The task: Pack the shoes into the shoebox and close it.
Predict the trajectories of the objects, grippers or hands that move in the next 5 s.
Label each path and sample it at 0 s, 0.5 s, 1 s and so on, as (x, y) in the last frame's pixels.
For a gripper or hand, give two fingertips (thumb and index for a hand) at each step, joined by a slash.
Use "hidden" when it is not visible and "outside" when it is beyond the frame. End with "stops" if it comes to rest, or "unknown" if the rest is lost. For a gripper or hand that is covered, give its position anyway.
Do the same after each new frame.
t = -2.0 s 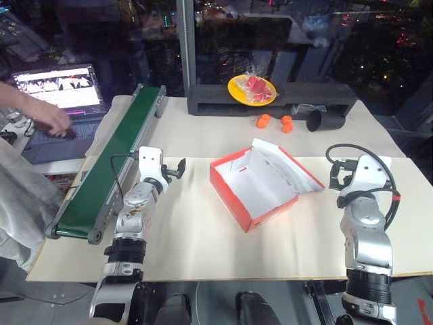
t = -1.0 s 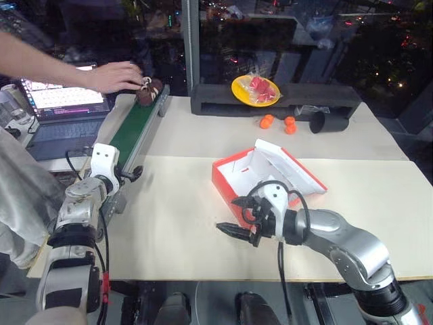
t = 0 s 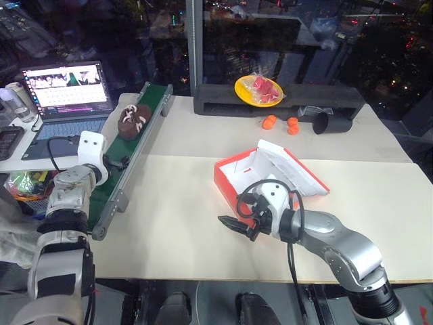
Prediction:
brown shoe with pink stripes: (135, 121) (131, 134) (129, 145) (232, 125) (245, 131) (247, 126) (261, 154) (271, 177) (269, 186) stops
brown shoe with pink stripes: hidden hidden hidden hidden hidden hidden hidden hidden hidden (60, 114) (109, 85)
left gripper: (128, 158)/(88, 152) (130, 157)/(99, 149) (131, 158)/(111, 148) (234, 147)/(221, 136) (251, 151)/(235, 138) (253, 156)/(233, 140) (245, 187)/(228, 167) (237, 205)/(224, 182) (231, 211)/(219, 188) (177, 160)/(146, 151) (147, 152)/(108, 147)
right gripper: (218, 217)/(237, 197) (220, 213)/(239, 193) (223, 207)/(242, 188) (222, 138)/(238, 134) (242, 116)/(256, 118) (248, 116)/(258, 116) (257, 148)/(265, 140) (261, 171)/(269, 159) (254, 180)/(265, 167) (235, 176)/(253, 161) (218, 201)/(238, 179)
human hand: outside outside outside outside outside outside outside outside outside (60, 102)/(71, 117) (103, 72)/(112, 84)

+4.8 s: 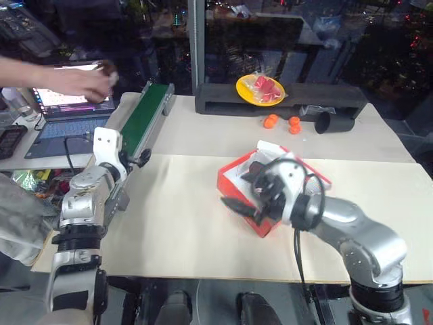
brown shoe with pink stripes: (101, 81) (121, 91) (140, 102) (137, 117) (126, 136) (119, 151) (121, 154) (173, 129) (216, 119) (223, 123) (223, 122)
left gripper: (150, 150)/(110, 146) (143, 155)/(104, 150) (136, 160)/(97, 155) (132, 160)/(94, 154) (128, 158)/(92, 150) (124, 164)/(95, 156) (126, 166)/(102, 159) (176, 140)/(159, 135) (217, 129)/(203, 124) (223, 133)/(210, 127) (224, 132)/(210, 126)
right gripper: (221, 198)/(241, 177) (214, 204)/(233, 182) (208, 210)/(225, 187) (207, 210)/(225, 188) (207, 209)/(226, 187) (208, 206)/(227, 185) (210, 199)/(229, 179) (217, 159)/(234, 153) (224, 126)/(238, 127) (225, 121)/(237, 119) (226, 119)/(237, 117)

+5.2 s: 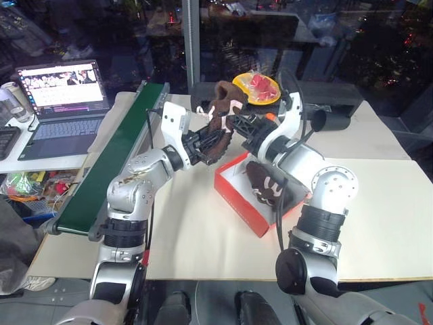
brown shoe with pink stripes: (223, 121) (265, 100) (260, 159) (251, 184) (253, 189) (256, 188) (256, 189) (256, 190) (256, 190) (256, 189) (254, 186)
orange shoebox with hinged lid: (269, 189) (269, 189) (269, 189) (269, 189) (272, 188) (275, 186) (275, 186) (275, 186) (275, 186) (275, 184) (271, 176)
left gripper: (225, 131)/(210, 125) (226, 174)/(217, 165) (216, 198)/(210, 186) (216, 202)/(210, 189) (217, 202)/(211, 189) (218, 200)/(212, 188) (223, 203)/(211, 180) (230, 203)/(219, 178) stops
right gripper: (227, 118)/(237, 116) (269, 100)/(279, 97) (263, 150)/(270, 143) (247, 177)/(255, 169) (244, 184)/(253, 174) (244, 184)/(253, 173) (310, 156)/(343, 151) (338, 190)/(371, 184) (336, 223)/(358, 215) (324, 200)/(342, 197) (320, 170)/(333, 167)
human hand: outside outside outside outside outside outside outside outside (91, 197)/(64, 259) (108, 101)/(132, 213) outside

